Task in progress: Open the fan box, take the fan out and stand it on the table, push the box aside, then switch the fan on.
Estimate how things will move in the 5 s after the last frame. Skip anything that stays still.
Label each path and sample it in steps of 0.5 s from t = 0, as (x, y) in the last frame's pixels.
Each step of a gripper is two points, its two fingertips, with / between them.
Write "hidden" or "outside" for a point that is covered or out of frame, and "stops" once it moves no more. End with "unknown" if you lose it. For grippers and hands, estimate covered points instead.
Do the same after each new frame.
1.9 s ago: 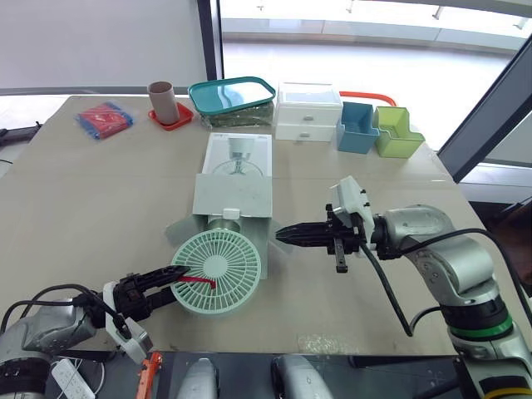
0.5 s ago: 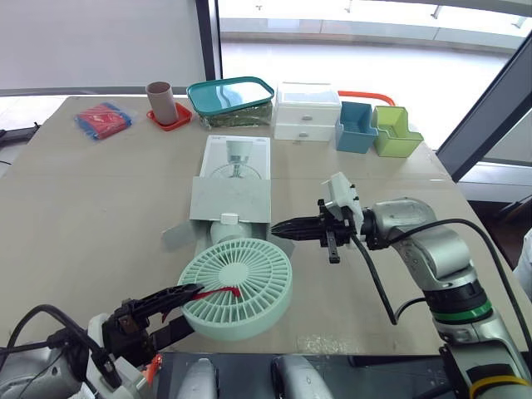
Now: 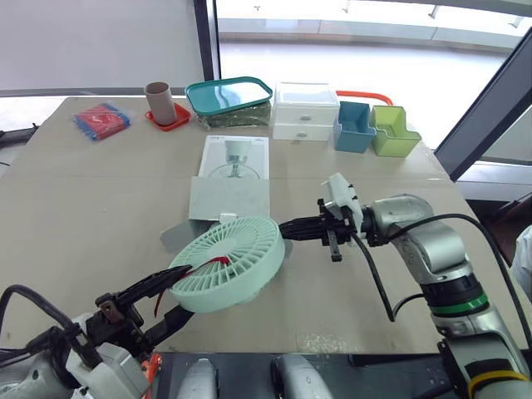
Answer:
mint green desk fan: (229, 263) (191, 229) (159, 234) (101, 227) (66, 194) (70, 187) (74, 183) (74, 177) (75, 172) (78, 168) (83, 165)
left gripper: (192, 266)/(199, 301) (157, 235)/(176, 266) (121, 244)/(147, 273) (47, 245)/(88, 262) (6, 219)/(49, 225) (16, 201)/(56, 210) (20, 191)/(59, 202) (21, 182)/(58, 193) (21, 173)/(57, 185) (28, 164)/(64, 175) (37, 154)/(71, 164)
right gripper: (272, 229)/(272, 233) (261, 230)/(261, 234) (255, 227)/(255, 231) (254, 228)/(254, 232) (256, 227)/(256, 231) stops

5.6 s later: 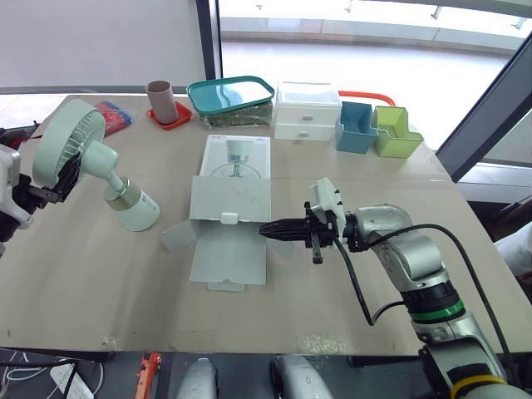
mint green desk fan: (88, 161) (97, 160) (105, 160) (109, 160) (106, 160) stops
white cardboard fan box: (231, 209) (231, 209) (231, 209) (231, 209) (231, 209) (231, 209) (231, 209) (242, 209) (252, 210) (271, 209) (321, 201)
left gripper: (47, 143)/(81, 152) (58, 138)/(94, 143) (72, 126)/(113, 136) (91, 101)/(142, 131) (174, 175)/(201, 210) (176, 233)/(195, 265) (162, 251)/(187, 282) (166, 252)/(191, 284) (170, 253)/(195, 285) (175, 253)/(199, 286) (184, 251)/(206, 285)
right gripper: (258, 229)/(258, 233) (258, 229)/(258, 233) (260, 228)/(260, 232) (265, 224)/(264, 228) (278, 210)/(277, 214) (284, 210)/(280, 226) (283, 212)/(273, 249) (294, 213)/(286, 237) (304, 213)/(299, 226) (321, 214)/(319, 217) (366, 213)/(363, 217)

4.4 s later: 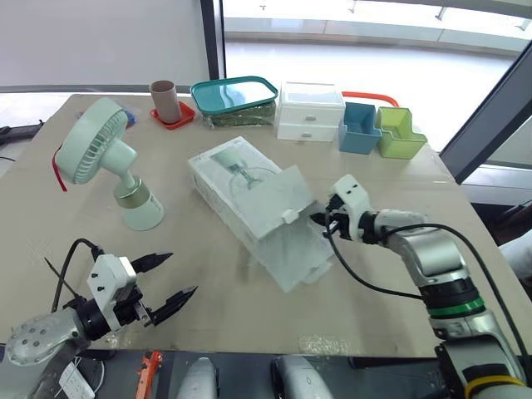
white cardboard fan box: (261, 210) (311, 202) (361, 194) (373, 193) stops
left gripper: (174, 254)/(198, 287) (182, 251)/(204, 285) (191, 249)/(211, 283) (192, 243)/(212, 277) (171, 245)/(197, 276) (128, 235)/(166, 253) (79, 217)/(127, 225) (42, 188)/(101, 198) (33, 166)/(94, 182) (40, 156)/(97, 175) (58, 150)/(99, 166)
right gripper: (313, 214)/(310, 217) (357, 213)/(354, 217) (401, 213)/(398, 216) (422, 215)/(401, 231) (356, 171)/(336, 203) (298, 186)/(285, 219) (268, 199)/(255, 232) (258, 204)/(245, 238) stops

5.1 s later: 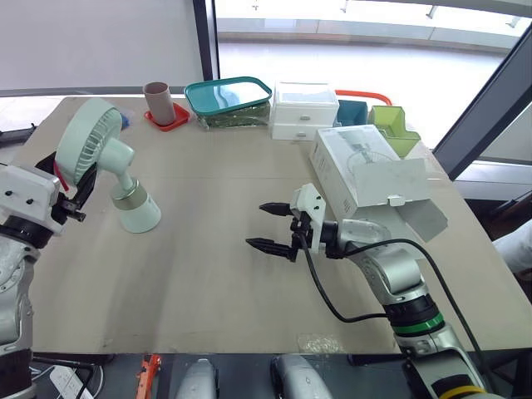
mint green desk fan: (105, 160) (105, 158) (119, 148) (166, 159) (183, 155) (188, 150) (190, 156) (191, 156) (193, 156) (195, 156) (208, 153)
left gripper: (63, 149)/(97, 162) (64, 147)/(97, 159) (72, 145)/(110, 150) (124, 159)/(158, 160) (142, 151)/(175, 155) (149, 145)/(180, 150) (150, 150)/(181, 156) (153, 150)/(184, 156) (154, 149)/(185, 157) (146, 141)/(186, 161) (97, 109)/(138, 124)
right gripper: (258, 207)/(245, 240) (258, 205)/(244, 239) (253, 175)/(236, 207) (240, 170)/(223, 202) (219, 171)/(200, 203) (208, 165)/(187, 192) (214, 165)/(198, 182) (213, 168)/(201, 181) (212, 170)/(203, 179) (213, 170)/(204, 178) (224, 168)/(217, 175)

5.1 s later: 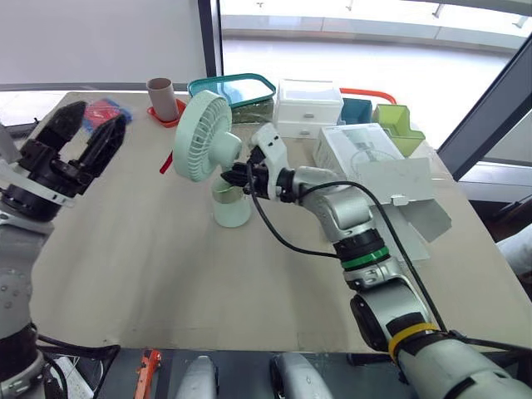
mint green desk fan: (211, 153) (232, 170) (230, 210) (228, 217) (229, 219) (231, 220) (231, 220) (231, 219) (230, 219) (232, 219) (239, 218)
left gripper: (86, 101)/(125, 115) (127, 185)/(137, 190) (175, 238)/(179, 241) (200, 254)/(202, 258) (210, 258)/(212, 262) (216, 259)/(217, 264) (220, 259)/(222, 264) (223, 259)/(225, 263) (225, 259)/(228, 263) (225, 259)/(228, 262) (199, 238)/(208, 259)
right gripper: (227, 167)/(220, 175) (246, 188)/(238, 197) (245, 220)/(238, 232) (243, 226)/(236, 239) (244, 228)/(237, 241) (246, 229)/(239, 242) (247, 229)/(240, 241) (247, 227)/(240, 240) (247, 227)/(241, 239) (249, 227)/(242, 239) (254, 219)/(239, 252)

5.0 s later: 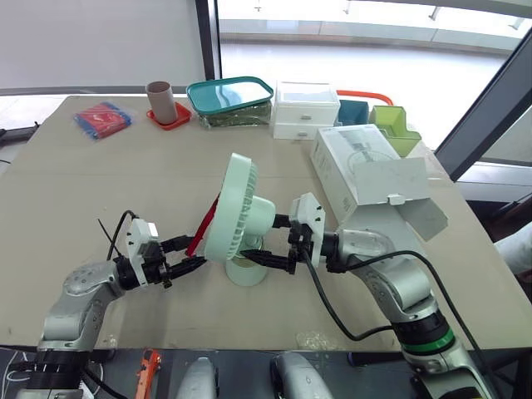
left gripper: (199, 238)/(208, 259) (187, 226)/(204, 250) (188, 228)/(200, 247) (193, 234)/(196, 244) (209, 232)/(211, 237) (215, 237)/(217, 242) (218, 255)/(219, 262) (228, 256)/(230, 261) (229, 256)/(230, 260) (229, 255)/(230, 259) (225, 251)/(227, 258)
right gripper: (254, 219)/(239, 252) (262, 213)/(250, 250) (260, 212)/(249, 244) (255, 212)/(245, 236) (254, 217)/(244, 237) (250, 224)/(244, 236) (250, 224)/(243, 236) (246, 221)/(239, 234) (248, 223)/(242, 235) stops

